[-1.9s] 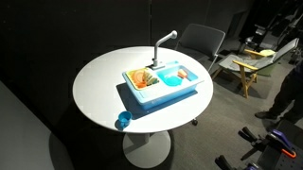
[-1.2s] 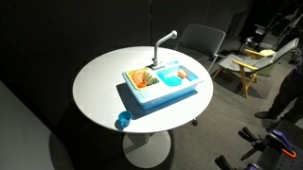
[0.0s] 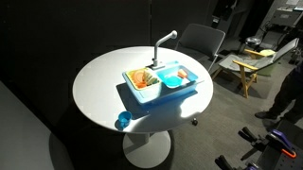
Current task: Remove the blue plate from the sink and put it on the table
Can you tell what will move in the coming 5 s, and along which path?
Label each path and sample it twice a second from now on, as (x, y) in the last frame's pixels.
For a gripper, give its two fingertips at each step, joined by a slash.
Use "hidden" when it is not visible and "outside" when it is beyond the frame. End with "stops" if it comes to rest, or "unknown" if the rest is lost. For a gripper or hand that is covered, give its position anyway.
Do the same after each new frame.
gripper: (226, 21)/(215, 28) (212, 28)/(203, 36) (204, 37)/(196, 45) (199, 48)/(191, 55) (198, 51)/(189, 58) (197, 52)/(188, 59) (196, 52)/(188, 59) (190, 57)/(183, 65) (179, 68)/(173, 76) (176, 74)/(170, 82) (174, 75)/(169, 84)

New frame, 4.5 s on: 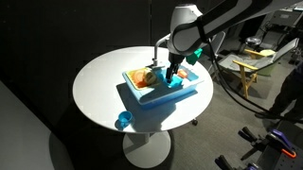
gripper: (176, 74)/(170, 82) (174, 76)/(168, 84) (175, 76)/(170, 84) (177, 73)/(171, 81) (174, 76)/(169, 85) (174, 78)/(170, 87) (175, 73)/(172, 83) (174, 71)/(171, 81) (174, 68)/(171, 79) (177, 66)/(172, 77) (176, 68)/(173, 75)

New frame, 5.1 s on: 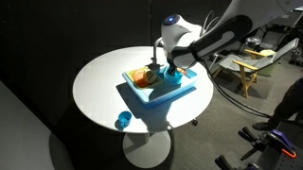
blue plate: (173, 75) (173, 74) (173, 74) (173, 75) (172, 75) (172, 77) (173, 78) (177, 75) (183, 70) (190, 66) (198, 64)
gripper: (176, 69)/(174, 75) (175, 72)/(175, 72) (174, 72)/(173, 72) (172, 73)/(172, 73) (172, 74)/(172, 75) (172, 78)/(172, 78) (173, 79)/(173, 79) (173, 77)/(173, 78) (179, 72)/(179, 72) (188, 70)/(187, 70) (195, 67)/(195, 68)

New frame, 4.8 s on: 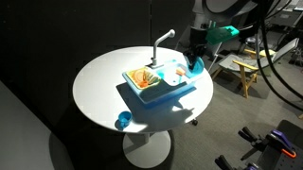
blue plate: (195, 65) (202, 64) (209, 61) (214, 59) (215, 57) (213, 55) (211, 53) (210, 54) (209, 55) (206, 56) (202, 58)
gripper: (192, 68)/(192, 69) (199, 67)/(199, 67) (206, 65)/(205, 65) (211, 61)/(211, 61) (213, 61)/(213, 61) (211, 57)/(210, 57) (207, 55)/(207, 55) (208, 57)/(207, 57) (207, 57)/(206, 57) (204, 58)/(204, 58) (199, 59)/(198, 59)

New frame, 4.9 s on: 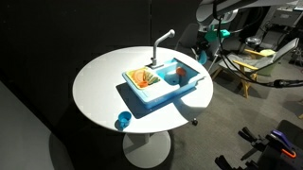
blue plate: (202, 58) (201, 58) (201, 59) (199, 68) (198, 72) (198, 72) (198, 72) (198, 72) (198, 72) (198, 72) hidden
gripper: (199, 59)/(199, 59) (198, 60)/(198, 60) (198, 61)/(198, 61) (201, 60)/(196, 62) (202, 57)/(193, 61) (197, 56)/(188, 60) (195, 58)/(185, 62) (193, 64)/(182, 68) (191, 71)/(178, 77) (192, 80)/(178, 87) (199, 85)/(184, 93)

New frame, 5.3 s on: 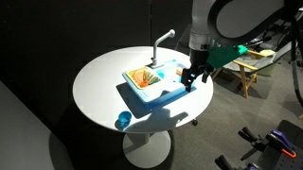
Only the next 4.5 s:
gripper: (204, 82)/(189, 90) (217, 75)/(201, 82) (225, 68)/(209, 74) (231, 61)/(215, 66) (242, 64)/(227, 69) (247, 62)/(233, 69) (243, 59)/(231, 68) (231, 57)/(221, 66) (219, 62)/(207, 69) (217, 64)/(204, 70)

